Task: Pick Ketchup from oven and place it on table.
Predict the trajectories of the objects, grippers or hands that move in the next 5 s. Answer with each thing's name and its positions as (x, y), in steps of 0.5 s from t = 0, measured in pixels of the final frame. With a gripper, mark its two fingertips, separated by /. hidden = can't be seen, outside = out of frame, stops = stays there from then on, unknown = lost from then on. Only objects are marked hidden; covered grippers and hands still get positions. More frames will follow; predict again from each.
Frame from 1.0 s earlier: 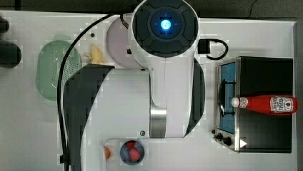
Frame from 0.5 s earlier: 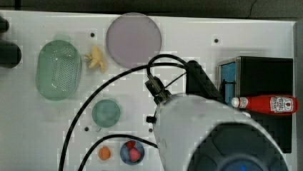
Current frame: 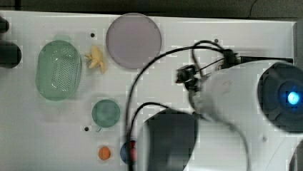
gripper: (198, 112)/(183, 81) (260, 116)/(257, 87) (283, 125)/(285, 99) (284, 117)/(285, 92) (279, 118)/(281, 95) (278, 113)/(279, 94) (256, 94)/(251, 70) (166, 75)/(154, 62) (176, 97)/(167, 85) (167, 104)/(157, 91) (163, 90)/(149, 75)

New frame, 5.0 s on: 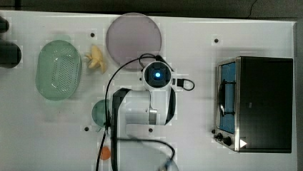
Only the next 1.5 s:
gripper: (162, 94)/(149, 78) (167, 55)/(148, 29) (182, 88)/(161, 59) (175, 92)/(156, 66)

